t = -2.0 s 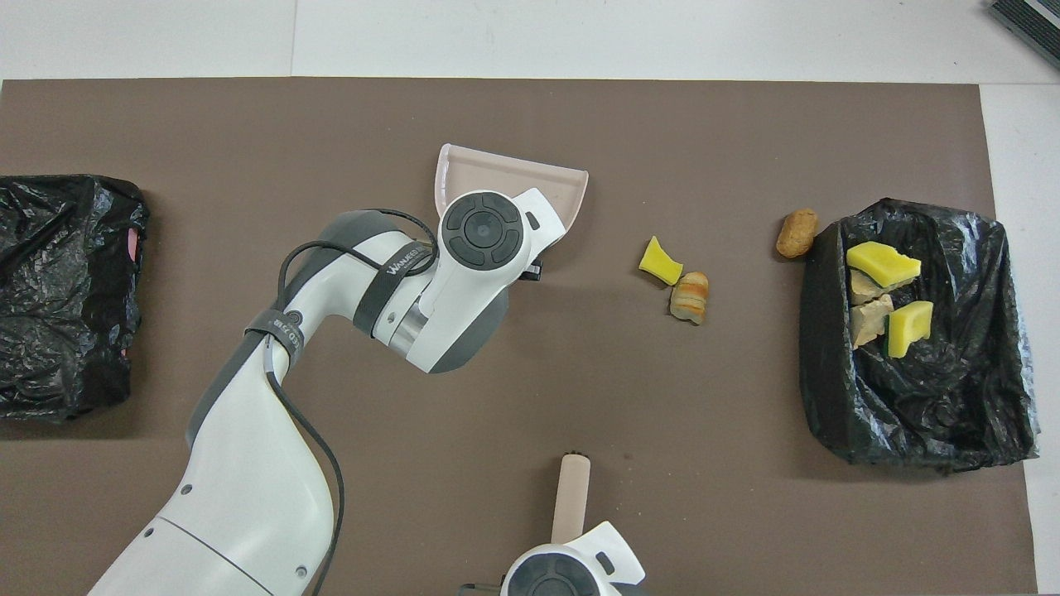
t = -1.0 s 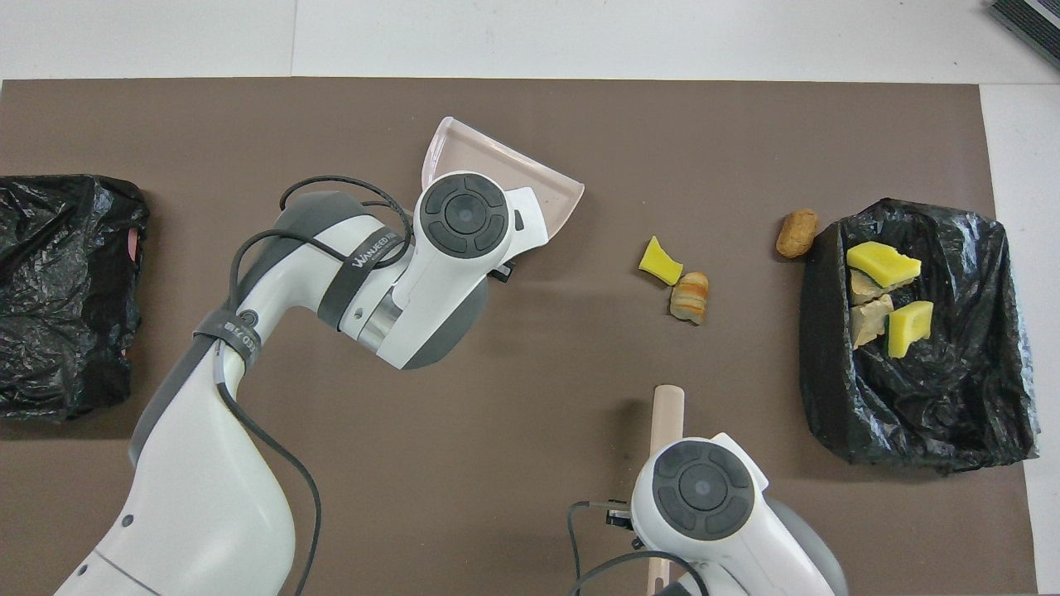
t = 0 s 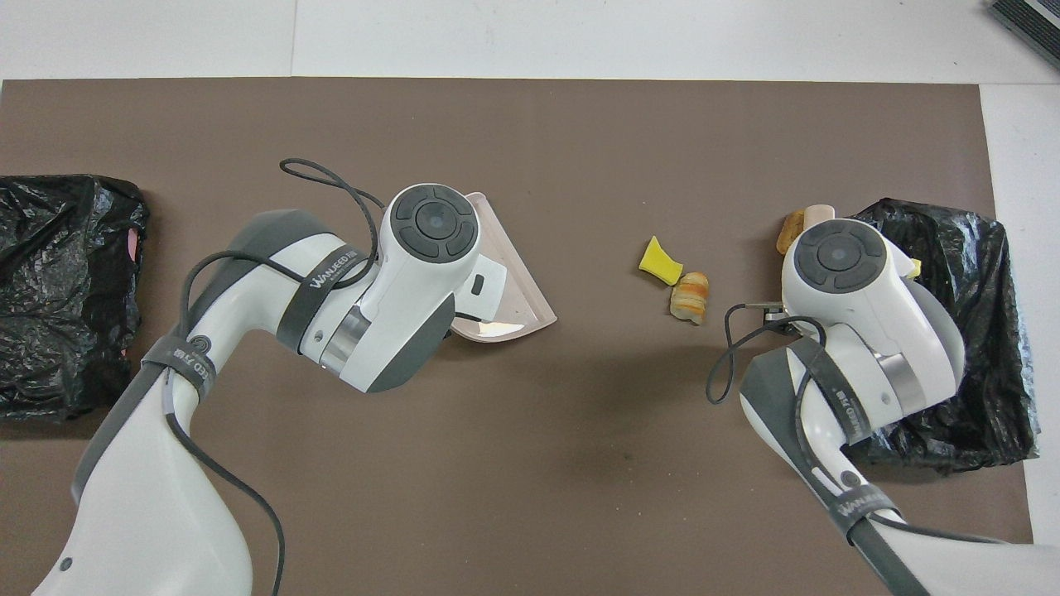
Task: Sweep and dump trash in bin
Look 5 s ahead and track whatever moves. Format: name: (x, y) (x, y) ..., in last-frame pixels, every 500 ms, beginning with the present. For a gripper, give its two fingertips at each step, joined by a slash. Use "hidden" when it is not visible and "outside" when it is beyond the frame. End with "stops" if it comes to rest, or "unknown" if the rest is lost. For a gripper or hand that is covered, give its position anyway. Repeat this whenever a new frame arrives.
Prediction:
beige dustpan: (464, 281) (480, 306) (477, 313) (477, 313) (477, 313) (475, 321) (474, 331) (470, 334) stops
beige hand brush: (815, 311) (812, 295) hidden hidden (793, 253) (713, 293) (653, 319) (583, 350) (622, 353) (664, 365) (673, 395)
yellow and green sponge piece: (661, 260) (661, 260) (651, 262) (651, 262) (651, 262) (636, 266) (582, 281) (508, 303) (485, 294) (472, 288) (475, 292)
brown nugget: (797, 233) hidden hidden hidden (730, 233) (665, 264) (609, 288) (538, 314) (508, 322) (490, 327) (491, 332)
striped croissant piece: (689, 298) (689, 298) (664, 306) (664, 306) (664, 306) (658, 313) (631, 341) hidden hidden (633, 347) (629, 346)
robot's left gripper: (423, 325)/(413, 306) (423, 340)/(414, 321) (422, 342)/(413, 322) (422, 342)/(413, 323) (421, 343)/(413, 323) (417, 352)/(409, 333) (413, 364)/(405, 344) stops
robot's right gripper: (831, 314)/(812, 313) (774, 322)/(757, 321) (721, 338)/(703, 338) (821, 276)/(804, 283) (797, 276)/(782, 284) (723, 312)/(708, 318) (659, 346)/(643, 349) (589, 378)/(573, 380) (587, 384)/(571, 385) (679, 397)/(661, 396) (680, 433)/(663, 431)

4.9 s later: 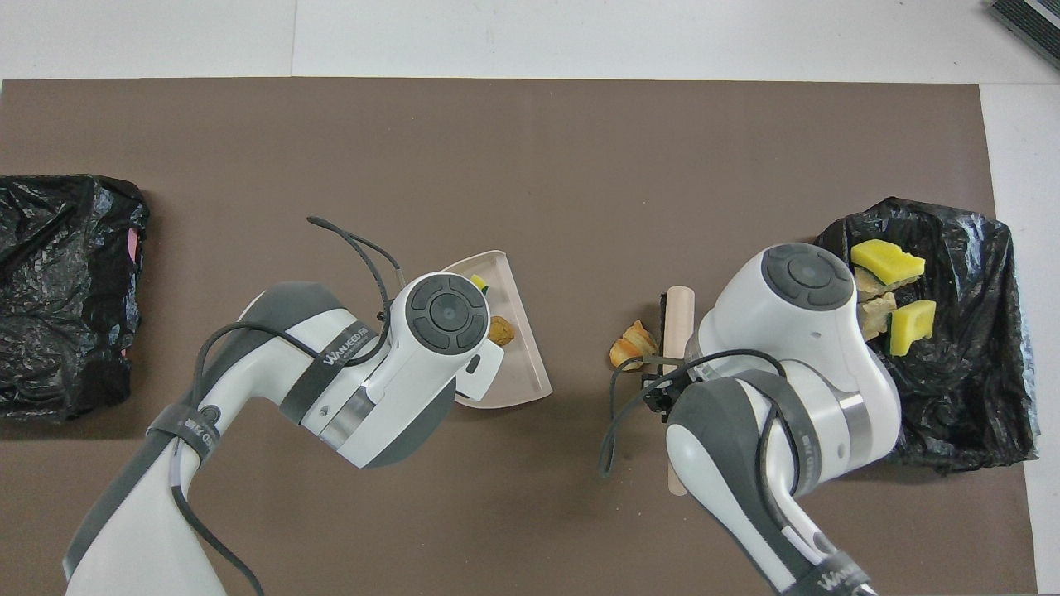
beige dustpan: (472, 339) (474, 346) (474, 346) (474, 346) (471, 345) (459, 342) (425, 326) (284, 294) (143, 285) (0, 299) (0, 281)
beige hand brush: (679, 391) (658, 409) (539, 420) (546, 412) (566, 413) (580, 419) (567, 441) (486, 504) (470, 512) (459, 513) (459, 513)
yellow and green sponge piece: (474, 290) (477, 298) (477, 298) (477, 298) (476, 299) (468, 299) (437, 282) (297, 246) (164, 238) hidden hidden
brown nugget: (490, 329) (492, 338) (487, 338) (482, 338) (479, 337) (468, 335) (434, 321) (299, 291) (168, 284) (0, 296) hidden
striped croissant piece: (633, 346) (618, 348) (512, 362) (507, 368) (511, 371) (503, 372) (470, 361) (345, 328) (215, 319) (17, 333) hidden
robot's left gripper: (408, 367)/(403, 346) (408, 371)/(403, 351) (407, 371)/(402, 350) (408, 368)/(403, 348) (405, 364)/(402, 343) (381, 350)/(380, 328) (318, 320)/(318, 297) (200, 320)/(195, 295) (26, 319)/(20, 294) outside outside
robot's right gripper: (685, 432)/(668, 430) (633, 439)/(616, 439) (544, 448)/(528, 448) (554, 435)/(538, 434) (568, 443)/(552, 443) (598, 457)/(580, 459) (563, 500)/(544, 502) (491, 556)/(473, 558) (471, 554)/(454, 555) (483, 540)/(447, 543) (512, 511)/(440, 513)

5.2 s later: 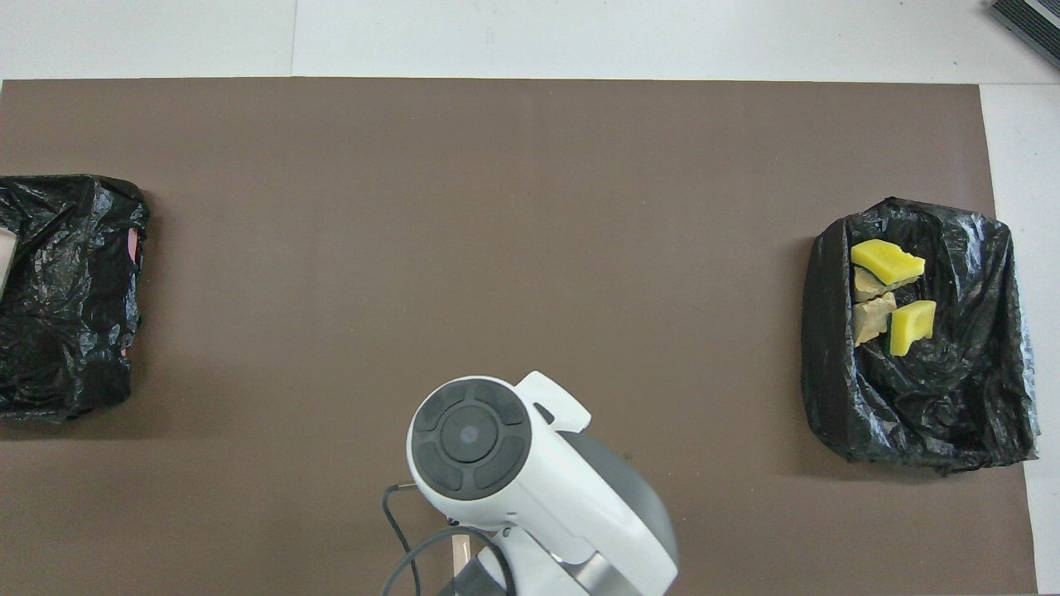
beige dustpan: (0, 273) hidden hidden hidden hidden hidden hidden (53, 245) (289, 245) (385, 245) (426, 221)
brown nugget: hidden (10, 290) (33, 247) (30, 249) (30, 250) (33, 250) (33, 250) hidden hidden (33, 250) (33, 250)
robot's left gripper: outside outside outside outside outside outside outside (21, 275)/(10, 250) (228, 304)/(208, 287) (346, 299)/(323, 291) (416, 275)/(393, 272)
robot's right gripper: (551, 489)/(474, 495) (666, 421)/(580, 442) (794, 347)/(712, 384) (903, 324)/(813, 350) (1013, 319)/(919, 327) (1046, 308)/(952, 310) (1046, 304)/(953, 303) (1043, 303)/(951, 303) stops

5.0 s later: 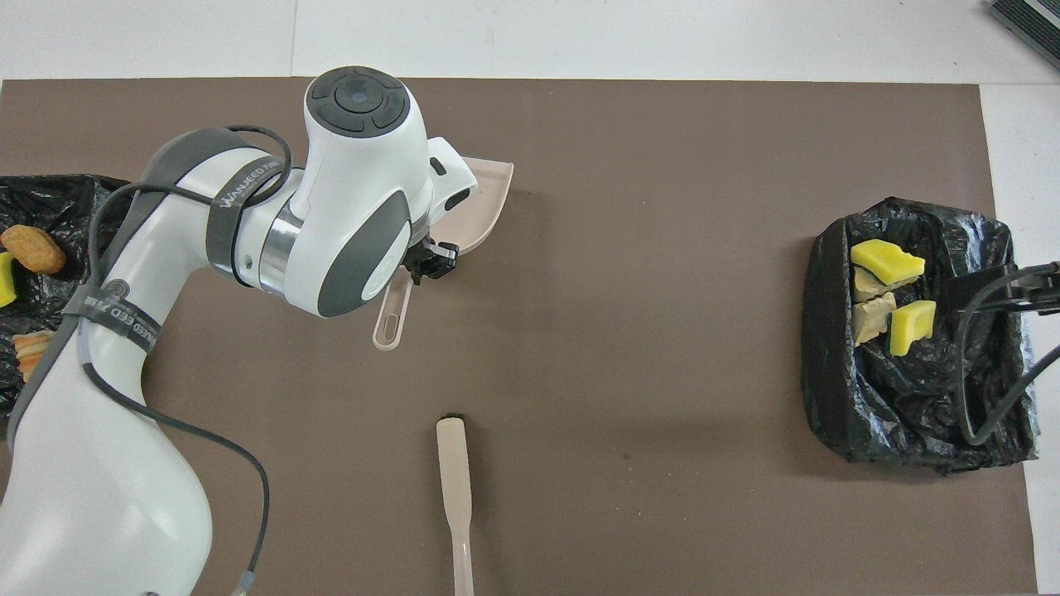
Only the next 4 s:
beige dustpan: (427, 220) (449, 230) (464, 242) stops
robot's left gripper: (416, 275)/(393, 271) (444, 283)/(422, 280) (462, 290)/(442, 287) (467, 287)/(433, 284) (448, 267)/(383, 263) (344, 277)/(268, 270) (199, 309)/(108, 301) (123, 313)/(20, 302) (90, 299)/outside

